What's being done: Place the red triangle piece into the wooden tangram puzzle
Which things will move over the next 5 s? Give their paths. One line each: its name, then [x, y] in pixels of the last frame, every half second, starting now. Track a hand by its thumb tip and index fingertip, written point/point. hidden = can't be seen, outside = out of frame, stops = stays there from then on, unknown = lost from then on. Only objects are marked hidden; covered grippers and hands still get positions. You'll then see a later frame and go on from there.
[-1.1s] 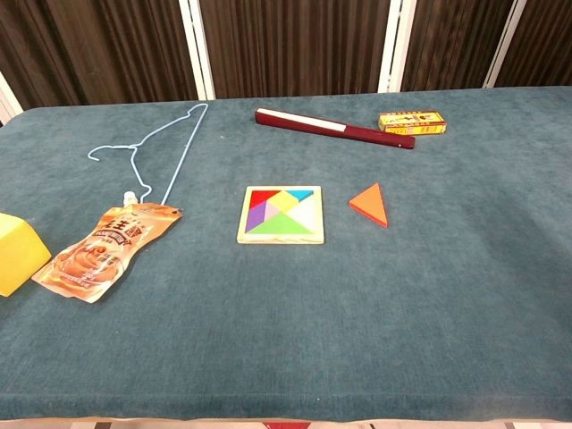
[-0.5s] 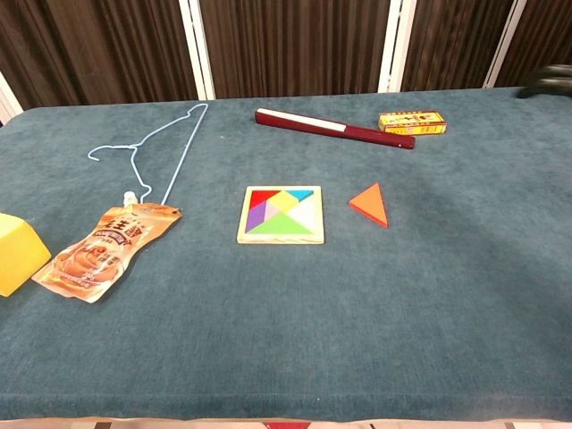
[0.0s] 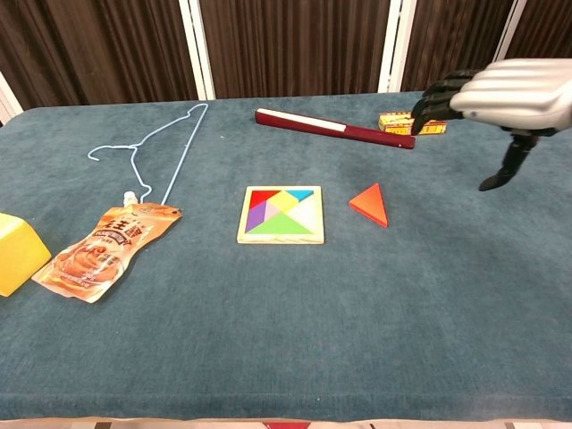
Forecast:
red triangle piece: [371, 205] [371, 205] [371, 205] [371, 205] [372, 205] [373, 206] [361, 197] [335, 189] [307, 198] [302, 204] [302, 207]
right robot hand: [480, 189]/[413, 134] [431, 200]/[378, 160] [402, 210]/[358, 180] [390, 214]/[355, 191] [388, 216]/[358, 196] [387, 216]/[359, 197] [375, 207]/[347, 187] [349, 199]/[321, 179] [320, 207]/[293, 188] [316, 212]/[287, 193] [316, 215]/[287, 196]

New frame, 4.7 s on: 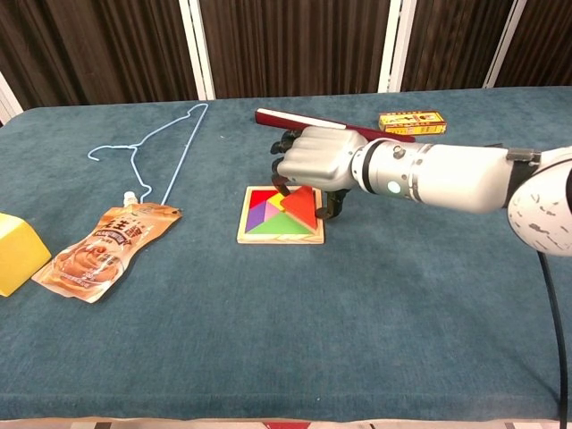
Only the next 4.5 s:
right robot hand: [316, 214]/[288, 195] [316, 216]/[287, 198] [317, 214]/[287, 198] [317, 208]/[275, 182] [324, 191]/[295, 176] [323, 189]/[304, 182] [320, 196]/[300, 189] [322, 198]/[304, 192] [321, 189]/[291, 174] [476, 185]/[425, 73]

